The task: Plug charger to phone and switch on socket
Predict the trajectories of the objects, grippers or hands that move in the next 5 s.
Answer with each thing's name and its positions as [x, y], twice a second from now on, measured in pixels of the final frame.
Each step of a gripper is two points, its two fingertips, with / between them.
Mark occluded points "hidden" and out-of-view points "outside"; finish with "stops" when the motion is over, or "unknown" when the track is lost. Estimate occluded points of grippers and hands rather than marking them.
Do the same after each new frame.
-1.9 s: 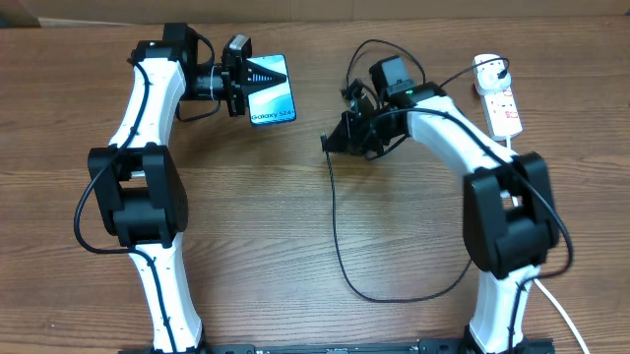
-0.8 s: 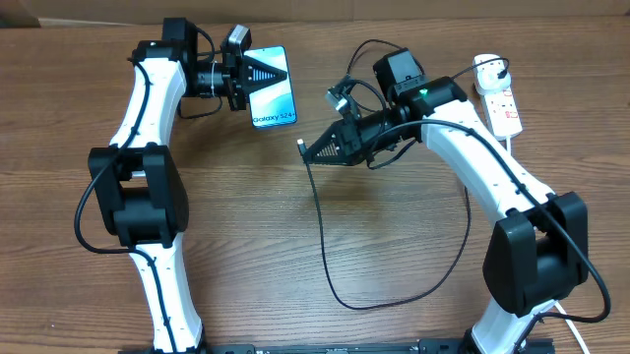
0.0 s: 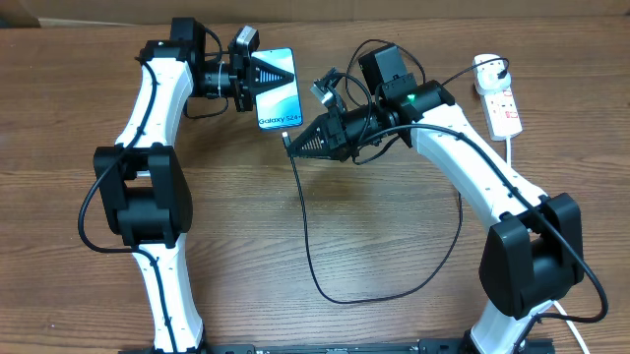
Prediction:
robot's right gripper: [292, 152]/[292, 152] [292, 147]/[292, 147] [288, 147]/[288, 147] [287, 147]/[287, 147] [286, 146]/[286, 146] [288, 144]/[288, 144] [288, 142]/[288, 142] [287, 138]/[287, 138] [287, 136]/[287, 136] stops

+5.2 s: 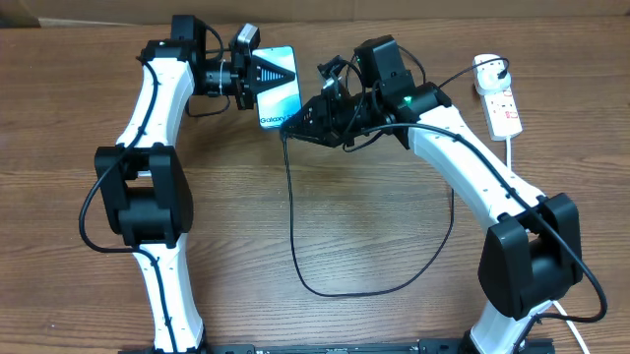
blue Galaxy smartphone: [277, 88] [280, 87] [280, 78] [280, 78] [280, 77] [279, 77] [279, 79] [279, 83] [282, 88] [276, 100] [274, 112]
black charger cable plug: [283, 133] [285, 132] [285, 124] [286, 123] [286, 123] [285, 123] [285, 124] [285, 128] [288, 135] [281, 148] [275, 159]
robot's left gripper: [293, 77]/[293, 77] [295, 77]/[295, 77] [295, 68]/[295, 68] [295, 67]/[295, 67] [295, 67]/[295, 67] [295, 68]/[295, 68] [295, 72]/[295, 72] [295, 75]/[295, 75] [298, 74]/[298, 74] [289, 95]/[289, 95] [285, 115]/[285, 115]
robot's right gripper: [286, 130]/[291, 133] [288, 131]/[294, 135] [286, 132]/[294, 137] [284, 138]/[285, 139] [283, 137]/[283, 137] [283, 137]/[283, 137] [283, 138]/[283, 138] [283, 141]/[283, 141] [285, 126]/[298, 133] [325, 122]/[340, 131] [338, 133]/[360, 140]

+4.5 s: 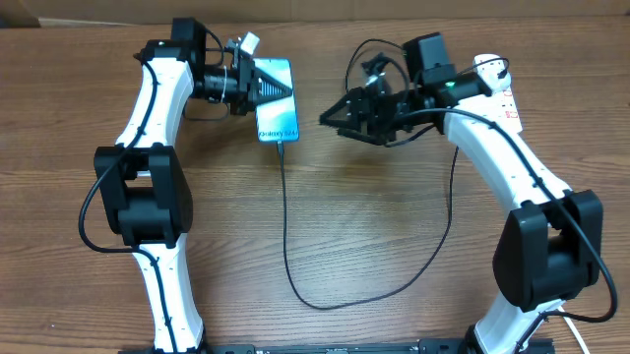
blue Galaxy smartphone: [276, 100] [274, 112] [273, 123] [274, 139] [268, 143] [271, 143] [272, 145] stops
black charger cable plug: [281, 148] [275, 159] [270, 169] [274, 179] [269, 182] [274, 182] [275, 183] stops
robot's left gripper: [289, 95]/[289, 95] [285, 115]/[285, 115] [285, 120]/[285, 120] [284, 136]/[285, 136] [277, 140]/[278, 140] [276, 142]/[280, 139] [274, 143]/[283, 138] [268, 144]/[281, 138] [264, 144]/[278, 137] [253, 146]/[269, 139] [212, 121]/[233, 115]
robot's right gripper: [325, 122]/[340, 131] [338, 133]/[360, 140] [338, 136]/[362, 142] [339, 137]/[363, 144] [339, 138]/[364, 144] [339, 138]/[364, 145] [339, 139]/[364, 146] stops

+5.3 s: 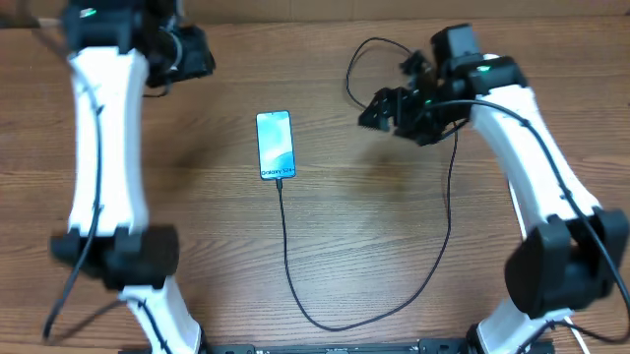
robot's left gripper: [180, 73]/[208, 65] [147, 96]/[199, 83] [136, 99]/[197, 85] stops
robot's right gripper: [364, 122]/[396, 131] [481, 94]/[522, 118] [549, 83]/[590, 116] [533, 84]/[568, 114] [522, 83]/[559, 108] [509, 93]/[547, 115] stops

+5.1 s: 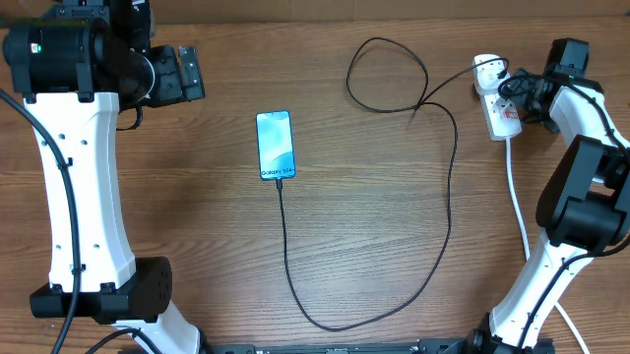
robot's right gripper: [508, 91]/[544, 114] [507, 92]/[543, 115] [506, 93]/[543, 115] [506, 93]/[543, 115] [506, 93]/[543, 115] [505, 94]/[538, 114] [502, 97]/[539, 118] [497, 83]/[539, 105] [536, 89]/[589, 118] [534, 179]/[595, 210] [537, 158]/[597, 185]

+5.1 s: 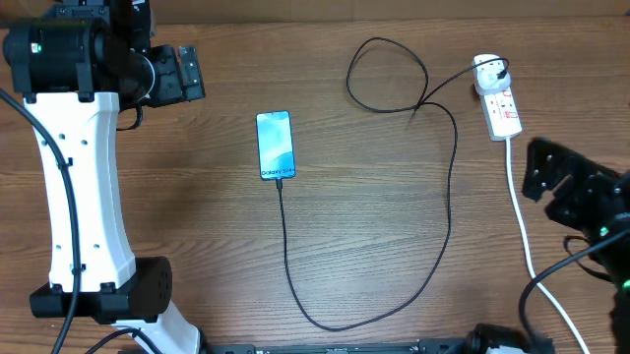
robot's left gripper: [136, 99]/[196, 85] [136, 99]/[196, 84] [136, 99]/[196, 85] [136, 99]/[196, 84] [136, 99]/[196, 84] [134, 99]/[195, 85] [135, 99]/[195, 85] [152, 163]/[208, 155] [164, 194]/[217, 190] [172, 206]/[222, 204] [169, 209]/[219, 206]
robot's right gripper: [532, 145]/[594, 168] [504, 154]/[560, 161] [468, 186]/[517, 187] [457, 195]/[503, 197] stops

